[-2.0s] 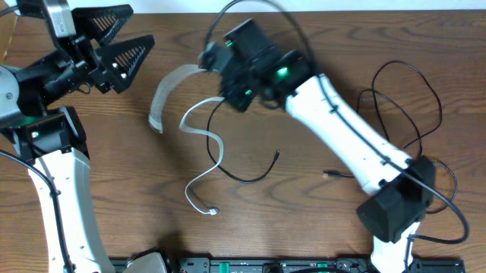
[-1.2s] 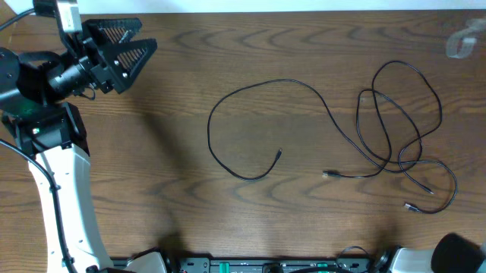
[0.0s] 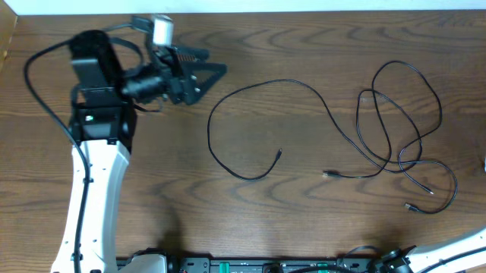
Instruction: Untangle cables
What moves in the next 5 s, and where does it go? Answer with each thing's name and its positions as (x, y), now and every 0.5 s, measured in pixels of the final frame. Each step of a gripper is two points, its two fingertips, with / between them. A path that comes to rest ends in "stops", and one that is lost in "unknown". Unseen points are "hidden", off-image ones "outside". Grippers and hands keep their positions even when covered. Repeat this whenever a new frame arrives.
white cable: (484, 164) (481, 152) hidden hidden hidden hidden hidden hidden hidden hidden (484, 158)
long black cable: (339, 141) (339, 141) (339, 141) (339, 141) (330, 140) (294, 132) (267, 128) (267, 128) (266, 127) (260, 118) (249, 106)
black USB cable: (395, 127) (395, 127) (395, 127) (395, 127) (386, 127) (338, 129) (293, 121) (293, 121) (292, 121) (285, 112) (272, 70)
robot's left gripper: (210, 55)/(226, 71) (209, 65)/(240, 76) (197, 76)/(231, 85) (195, 84)/(228, 97) (195, 85)/(228, 97) (195, 85)/(228, 97) (195, 91)/(228, 103) (195, 97)/(226, 107) stops
robot's right gripper: outside outside (459, 99)/(483, 129) (381, 109)/(414, 113) (379, 118)/(392, 119) (310, 105)/(310, 105) (279, 116)/(305, 109) (297, 129)/(330, 127) (296, 136)/(320, 145) (301, 126)/(301, 126) (311, 16)/(311, 16)

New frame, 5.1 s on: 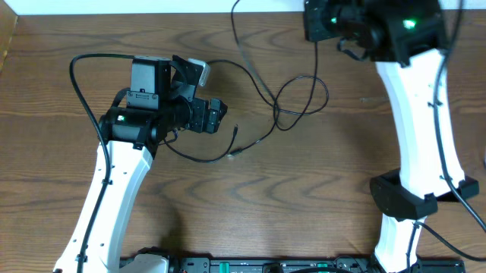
long black cable: (248, 105) (262, 103) (278, 100) (272, 100) (266, 103) (260, 107) (254, 110) stops
black USB cable: (270, 64) (295, 64) (346, 64) (341, 61) (328, 72) (315, 84) (303, 95) stops
robot's right gripper: (316, 11)/(316, 11) (378, 10)/(378, 10) (434, 14)/(434, 14) (404, 18)/(404, 18) (320, 40)/(320, 40) (283, 86)/(283, 86) (263, 101)/(284, 83) (324, 78)/(363, 71) (309, 107)/(339, 94) (294, 144)/(318, 126) (280, 155)/(294, 135)

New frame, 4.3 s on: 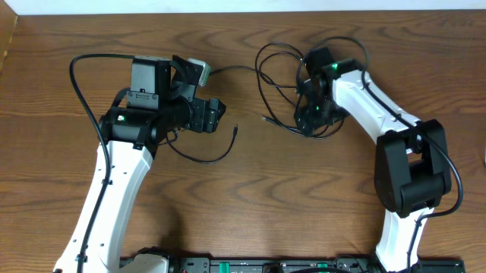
long black cable: (254, 110) (254, 110) (254, 110) (252, 108) (253, 108) (253, 108) (253, 108) (253, 108) (253, 108) (251, 108) (254, 87)
black USB cable: (304, 95) (304, 95) (304, 96) (302, 89) (302, 94) (302, 96) (301, 97) (301, 98) (301, 98) (298, 96) (311, 80)
robot's left gripper: (196, 98)/(225, 108) (196, 98)/(225, 108) (196, 99)/(225, 108) (196, 99)/(225, 109) (196, 99)/(225, 109) (196, 100)/(225, 109) (196, 102)/(225, 111) (196, 101)/(225, 111) (196, 101)/(225, 110) (196, 101)/(225, 110) (211, 101)/(238, 113)
robot's right gripper: (304, 132)/(330, 118) (281, 155)/(297, 133) (286, 149)/(289, 144) (290, 101)/(290, 101) outside (334, 31)/(346, 27) (346, 77)/(356, 76) (335, 118)/(356, 114) (334, 125)/(349, 124) (342, 109)/(342, 109) outside

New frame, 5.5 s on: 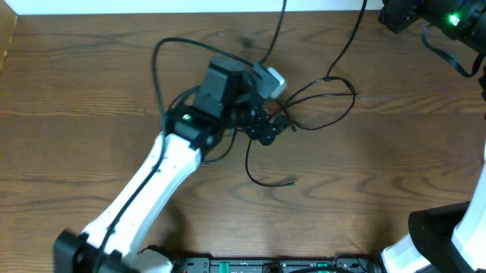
long black cable: (266, 99) (271, 94) (275, 91) (268, 96) (245, 113) (239, 123) (238, 126) (237, 127) (237, 124) (241, 114) (246, 104)
black USB cable: (285, 95) (221, 78) (164, 69) (140, 69) (149, 72) (149, 81) (148, 85) (148, 86) (148, 86) (148, 78) (148, 70)
robot's left gripper: (263, 92)/(289, 120) (297, 91)/(298, 91) (41, 71)/(43, 71) (19, 55)/(21, 55) outside outside outside (1, 43)/(1, 43) (1, 43)/(1, 43) (3, 44)/(3, 44) (22, 46)/(22, 46)
robot's right gripper: outside outside outside (397, 5)/(397, 5) (297, 64)/(297, 64) (296, 101)/(306, 96) (282, 120)/(300, 110) (282, 131)/(301, 115) (296, 128)/(297, 127) (290, 126)/(290, 125) (348, 22)/(349, 22)

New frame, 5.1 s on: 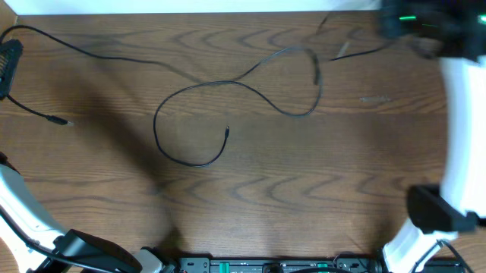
long black cable: (247, 102) (285, 113) (292, 113) (273, 113) (251, 115) (250, 114) (255, 113) (258, 112) (256, 110) (261, 113) (267, 119)
black USB cable: (148, 68) (156, 73) (156, 81) (157, 85) (159, 89) stops
robot's left gripper: (22, 46)/(22, 46) (22, 47)/(23, 47) outside (35, 44)/(35, 44) stops
robot's right gripper: (398, 4)/(398, 4) outside (478, 20)/(479, 20) (368, 36)/(369, 36) (296, 107)/(296, 106) (287, 149)/(287, 149) (317, 144)/(317, 144) (303, 153)/(329, 141) (294, 148)/(319, 129) (302, 126)/(337, 117) (326, 117)/(366, 133)

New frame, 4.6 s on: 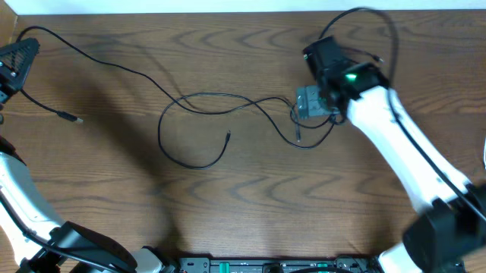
long black cable: (263, 114) (268, 120) (272, 126) (277, 133) (277, 133) (277, 133) (277, 133) (273, 132) (267, 132) (260, 129) (289, 114)
black USB cable: (158, 89) (158, 91) (159, 93) (159, 94) (159, 94) (159, 94) (162, 93) (162, 89) (161, 85) (159, 77) (159, 77)
robot's left gripper: (38, 45)/(38, 45) (38, 45)/(38, 45) (38, 45)/(38, 45) (38, 45)/(38, 45) (38, 45)/(38, 45) (38, 45)/(38, 45) (49, 42)/(49, 42) stops
robot's right gripper: (307, 104)/(347, 100) (324, 120)/(359, 143) (271, 127)/(293, 157) (291, 145)/(319, 133) (284, 169)/(297, 148) (280, 169)/(289, 152) (274, 160)/(282, 146) (274, 144)/(277, 141) (281, 148)/(281, 148) (303, 66)/(303, 66) outside

